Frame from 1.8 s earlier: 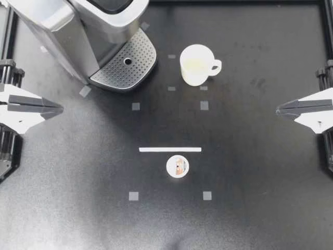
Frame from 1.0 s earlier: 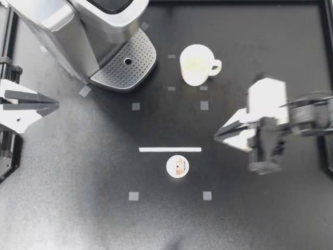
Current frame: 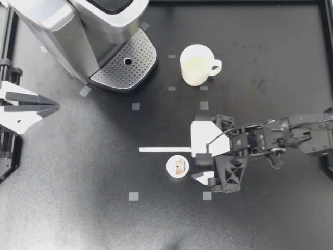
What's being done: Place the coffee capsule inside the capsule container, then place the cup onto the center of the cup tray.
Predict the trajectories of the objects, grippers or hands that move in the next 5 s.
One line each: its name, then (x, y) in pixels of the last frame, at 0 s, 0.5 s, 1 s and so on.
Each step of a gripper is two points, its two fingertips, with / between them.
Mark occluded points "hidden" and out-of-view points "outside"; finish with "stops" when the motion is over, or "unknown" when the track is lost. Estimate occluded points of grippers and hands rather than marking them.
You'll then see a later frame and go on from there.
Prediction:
white coffee capsule: (177, 166) (177, 166) (177, 166) (177, 166) (175, 167) (181, 153) (186, 140) (188, 138) stops
robot's left gripper: (56, 104)/(55, 112) (54, 103)/(53, 111) (53, 103)/(52, 111) (53, 103)/(52, 111) (53, 103)/(52, 111) (107, 86)/(108, 93) (112, 69)/(114, 76) (133, 45)/(134, 50) (134, 46)/(135, 50) (127, 27)/(129, 31) (122, 16)/(124, 20)
robot's right gripper: (195, 182)/(194, 143) (189, 183)/(187, 144) (183, 186)/(181, 147) (180, 188)/(179, 149) (180, 181)/(179, 156) (177, 164)/(178, 137) (191, 153)/(192, 126) (193, 150)/(195, 124) stops

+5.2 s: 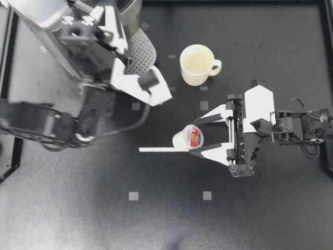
white coffee capsule: (188, 138) (185, 136) (177, 133) (170, 81) (163, 7) (146, 7) (139, 9) (137, 6) (134, 9) (130, 10) (128, 11)
silver coffee machine lid: (108, 3) (106, 2) (97, 2) (92, 1) stops
robot's left gripper: outside/(114, 4) outside outside outside outside outside outside outside outside outside outside
robot's right gripper: (194, 150)/(195, 124) (190, 148)/(191, 121) (183, 145)/(185, 118) (177, 98)/(182, 65) (168, 22)/outside (148, 20)/outside (140, 22)/outside (138, 20)/outside (135, 23)/outside (128, 30)/outside (133, 29)/outside

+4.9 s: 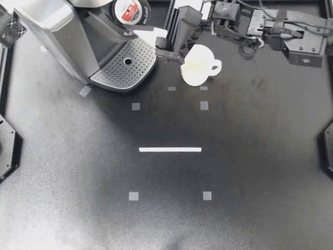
silver coffee machine lid: (92, 1) (92, 1) (93, 2) (105, 3) (108, 4) (108, 5) (111, 8) stops
robot's left gripper: outside outside outside outside outside outside (110, 3)/(113, 9) outside (80, 6)/(85, 12) (92, 66)/(94, 72) (85, 67)/(87, 74)
robot's right gripper: (129, 30)/outside (160, 34)/outside (188, 29)/outside (192, 29)/outside (192, 30)/outside (192, 33)/(203, 2) (196, 34)/(206, 2) (195, 43)/(204, 12) (206, 56)/(210, 26) (219, 57)/(220, 31) (223, 61)/(223, 34)

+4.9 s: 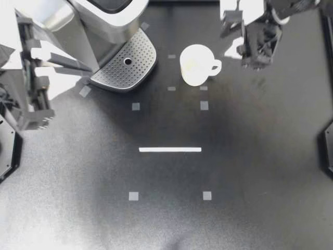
cream mug: (198, 65) (198, 65) (198, 65) (198, 65) (198, 65) (196, 63) (189, 60) (161, 55) (139, 50) (135, 49) (133, 50)
robot's left gripper: (89, 70)/(90, 77) (74, 47)/(76, 54) (53, 24)/(56, 32) (51, 20)/(54, 28) (51, 20)/(54, 27) (52, 20)/(55, 28) (52, 21)/(55, 29) (51, 21)/(54, 28) (47, 21)/(50, 29) (42, 21)/(45, 28) (42, 21)/(46, 29)
robot's right gripper: (223, 59)/(224, 32) (220, 68)/(221, 43) (219, 73)/(220, 48) (217, 76)/(219, 53) (217, 71)/(218, 61) (216, 69)/(217, 65) (212, 61)/(213, 57) (179, 59)/(180, 55) (157, 52)/(158, 48) (154, 52)/(154, 48) (153, 62)/(155, 41)

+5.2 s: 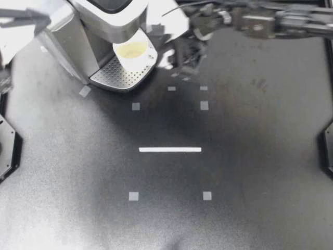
robot's left gripper: (44, 17)/(47, 25) outside outside outside outside outside outside outside outside outside outside
robot's right gripper: (159, 68)/(161, 46) (187, 65)/(191, 44) (200, 63)/(204, 46) (204, 68)/(208, 51) (205, 68)/(209, 51) (205, 69)/(210, 53) (207, 71)/(212, 55) stops

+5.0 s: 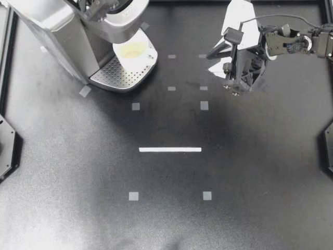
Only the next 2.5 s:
robot's left gripper: outside outside outside (124, 46)/(125, 54) (119, 60)/(119, 67) (114, 70)/(115, 78)
robot's right gripper: (207, 71)/(212, 55) (207, 71)/(212, 54) (203, 73)/(207, 56) (205, 90)/(208, 74) (222, 81)/(223, 74) (223, 79)/(224, 73)

